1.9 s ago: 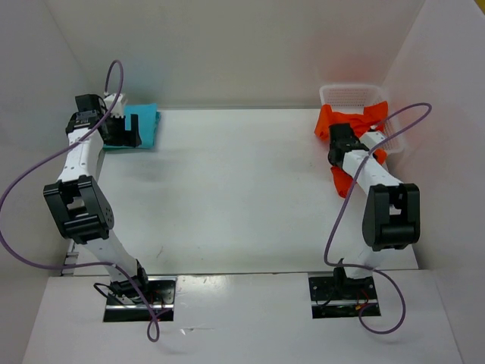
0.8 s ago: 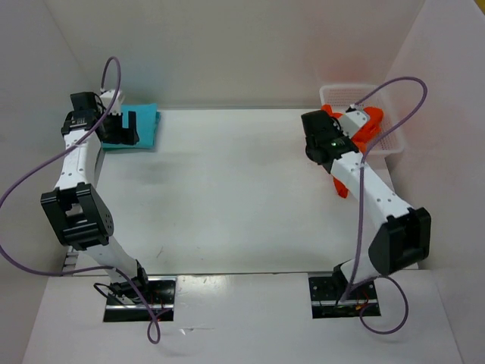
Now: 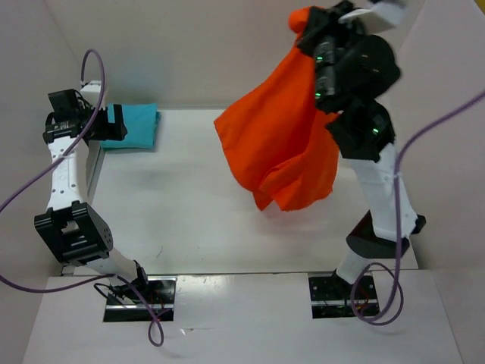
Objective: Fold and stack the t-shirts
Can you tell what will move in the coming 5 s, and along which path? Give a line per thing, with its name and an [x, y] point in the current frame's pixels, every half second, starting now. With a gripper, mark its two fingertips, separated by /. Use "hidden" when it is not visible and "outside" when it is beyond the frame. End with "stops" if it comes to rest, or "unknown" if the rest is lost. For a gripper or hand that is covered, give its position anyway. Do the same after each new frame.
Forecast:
orange t-shirt: [284, 133] [247, 202] [246, 202] [250, 201] [253, 203] [256, 203] [259, 203] [243, 153] [224, 121] [226, 168] [220, 190]
robot's left gripper: [101, 128]/[126, 131] [97, 132]/[123, 135] [158, 135]/[177, 144] [188, 133]/[205, 139] [201, 151]/[219, 157] [204, 143]/[221, 143] [225, 147]/[225, 147] [163, 62]/[163, 62] [155, 118]/[155, 118] [129, 111]/[129, 111] [130, 123]/[130, 123]
robot's right gripper: [308, 8]/[308, 8] [194, 123]/[220, 114] [243, 203]/[266, 200] [246, 234]/[246, 234] [263, 227]/[263, 227] [274, 212]/[274, 212] [280, 203]/[280, 203] [297, 91]/[297, 91] [286, 150]/[286, 150] [310, 134]/[310, 134] [300, 136]/[300, 136]

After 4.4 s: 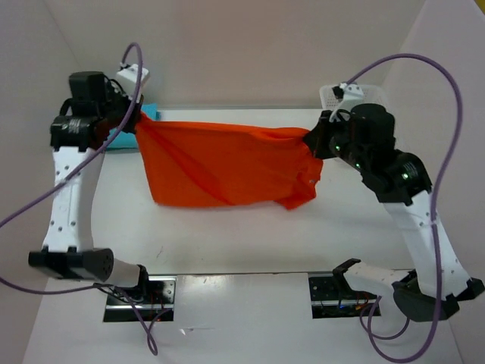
orange t-shirt: [227, 162] [221, 185] [218, 189] [216, 184] [214, 184] [214, 183] [214, 179] [217, 169] stops
robot's left gripper: [140, 116]/[140, 116] [124, 116]/[124, 116] [151, 137]/[151, 137] [147, 118]/[167, 121] [120, 169]/[144, 176] [119, 213]/[142, 216] [139, 204]/[139, 204] [140, 179]/[140, 179] [143, 192]/[143, 192] [139, 192]/[139, 192] [140, 184]/[140, 184]
robot's right gripper: [305, 136]/[305, 136] [308, 134]/[308, 134] [283, 144]/[283, 144] [274, 114]/[296, 117] [276, 189]/[299, 192] [272, 222]/[294, 229] [277, 225]/[277, 225] [258, 170]/[269, 174] [264, 196]/[278, 200] [261, 207]/[269, 210] [267, 200]/[267, 200]

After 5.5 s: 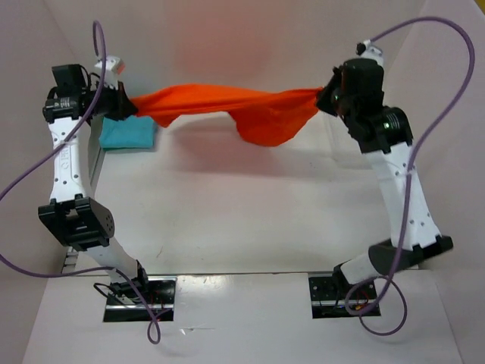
orange t-shirt: [235, 108] [232, 162] [226, 182] [226, 183] [226, 184] [226, 182] [227, 176] stops
robot's left gripper: [137, 110]/[137, 110] [156, 202]/[156, 202] [138, 209]/[145, 211] [128, 220]/[141, 225] [143, 227]/[144, 227] [140, 222]/[140, 222] [138, 207]/[138, 207] [141, 208]/[141, 208] [156, 184]/[161, 185] [146, 184]/[159, 187] [155, 197]/[160, 198]
robot's right gripper: [319, 94]/[319, 94] [301, 211]/[301, 211] [291, 218]/[291, 218] [291, 219]/[291, 219] [291, 220]/[291, 220] [296, 215]/[296, 215] [299, 192]/[299, 192] [298, 196]/[298, 196] [295, 200]/[295, 200] stops

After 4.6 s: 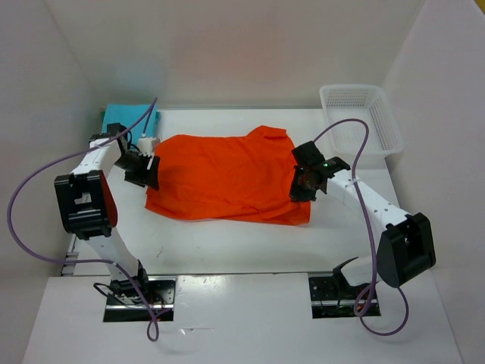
orange t-shirt: [230, 178] [230, 178] [230, 178] [226, 183] [223, 180] [225, 127] [233, 145] [229, 197] [229, 202] [229, 198] [228, 197]
robot's left gripper: [146, 186]/[159, 189] [155, 197]/[160, 198] [157, 197]/[157, 197] [136, 229]/[136, 229] [129, 230]/[129, 230] [122, 87]/[122, 87] [148, 186]/[148, 186] [144, 215]/[144, 215] [143, 219]/[143, 219] [143, 217]/[143, 217] [132, 206]/[144, 210]
robot's right gripper: [293, 200]/[293, 200] [293, 200]/[293, 200] [294, 200]/[294, 200] [298, 214]/[298, 214] [300, 223]/[300, 223] [313, 77]/[313, 77] [307, 193]/[307, 193] [297, 223]/[297, 223] [289, 202]/[289, 202] [291, 193]/[291, 193] [284, 183]/[303, 186]

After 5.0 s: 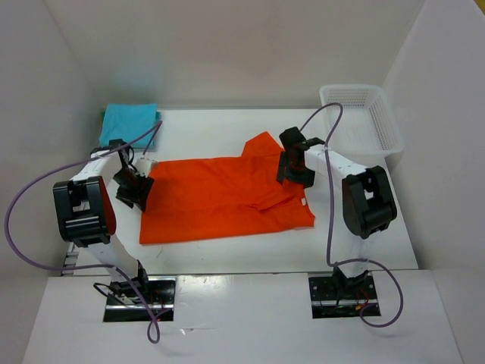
orange t-shirt: [228, 197] [228, 197] [228, 197] [227, 197] [227, 203] [225, 214] [227, 218] stops
robot's left gripper: [134, 207]/[144, 211] [130, 218]/[146, 223] [135, 226]/[150, 232] [145, 230]/[145, 230] [142, 226]/[142, 226] [131, 230]/[139, 234] [122, 183]/[140, 190] [146, 172]/[165, 175] [149, 167]/[167, 169] [159, 173]/[160, 173] [157, 176]/[157, 176]
robot's right gripper: [284, 184]/[303, 187] [290, 197]/[311, 207] [299, 214]/[315, 229] [305, 225]/[305, 225] [300, 227]/[300, 227] [288, 233]/[310, 251] [264, 188]/[288, 197] [280, 155]/[301, 162] [270, 154]/[289, 159] [279, 160]/[281, 161] [285, 170]/[285, 170]

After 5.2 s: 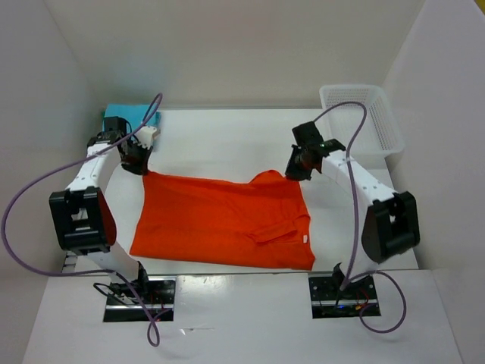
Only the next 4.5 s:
orange t-shirt: [224, 221] [223, 230] [223, 233] [223, 234] [222, 225] [222, 224] [223, 228] stops
robot's left gripper: [147, 173]/[147, 173] [143, 198]/[143, 198] [146, 200]/[146, 200] [147, 207]/[147, 207] [149, 191]/[149, 191] [153, 177]/[153, 177] [151, 194]/[151, 194] [148, 201]/[150, 202] [140, 202]/[146, 207] [137, 196]/[146, 202]
robot's right gripper: [288, 178]/[288, 178] [283, 215]/[283, 215] [292, 222]/[292, 222] [291, 228]/[291, 228] [293, 213]/[293, 213] [300, 191]/[300, 191] [290, 225]/[290, 225] [286, 232]/[292, 234] [282, 226]/[290, 229] [265, 212]/[269, 213]

